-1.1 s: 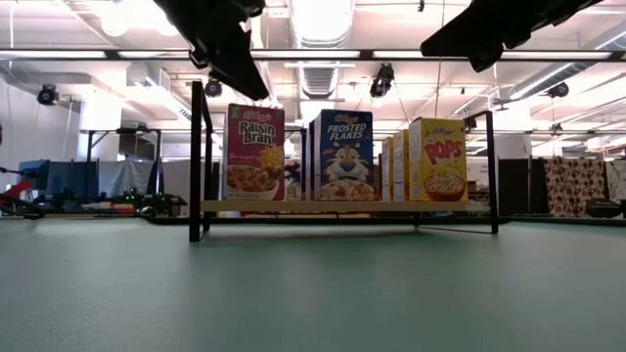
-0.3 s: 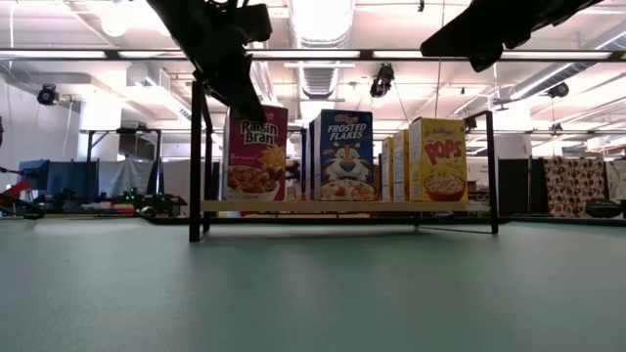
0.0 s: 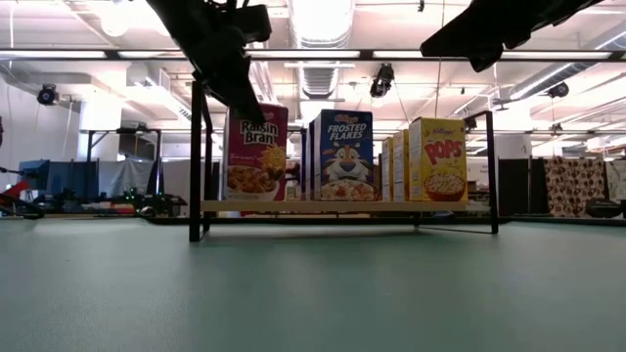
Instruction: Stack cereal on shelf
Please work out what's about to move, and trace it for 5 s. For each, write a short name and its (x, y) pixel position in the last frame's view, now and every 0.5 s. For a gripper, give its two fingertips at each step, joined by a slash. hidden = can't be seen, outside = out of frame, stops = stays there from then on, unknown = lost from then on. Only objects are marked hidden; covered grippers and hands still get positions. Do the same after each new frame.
robot's left gripper: (260, 122)/(263, 121) (259, 122)/(262, 120) (259, 122)/(261, 119) (258, 117)/(260, 114) (233, 85)/(229, 77) (209, 51)/(197, 37) (191, 52)/(185, 42) (187, 63)/(184, 57) (173, 70)/(169, 64) (162, 86)/(159, 78) (166, 100)/(162, 93)
robot's right gripper: (421, 45)/(421, 45) (421, 45)/(421, 45) (421, 45)/(421, 45) (421, 45)/(421, 45) (426, 57)/(426, 57) (451, 39)/(451, 39) (453, 35)/(453, 35) (443, 44)/(443, 44) (456, 47)/(456, 47) (483, 38)/(483, 38) (487, 65)/(487, 65)

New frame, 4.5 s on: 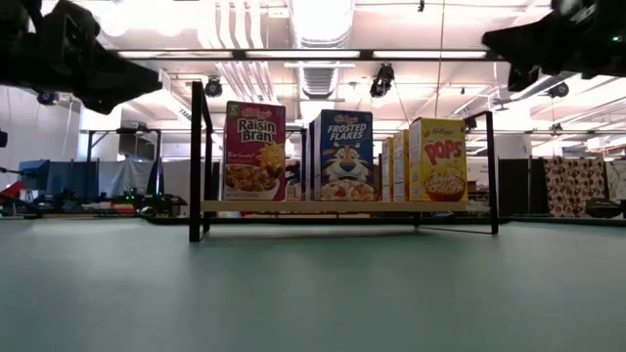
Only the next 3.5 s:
robot's left gripper: (163, 84)/(159, 76) (166, 103)/(161, 95) (167, 94)/(163, 85) stops
robot's right gripper: (481, 39)/(481, 39) (487, 61)/(487, 61) (486, 90)/(486, 90) stops

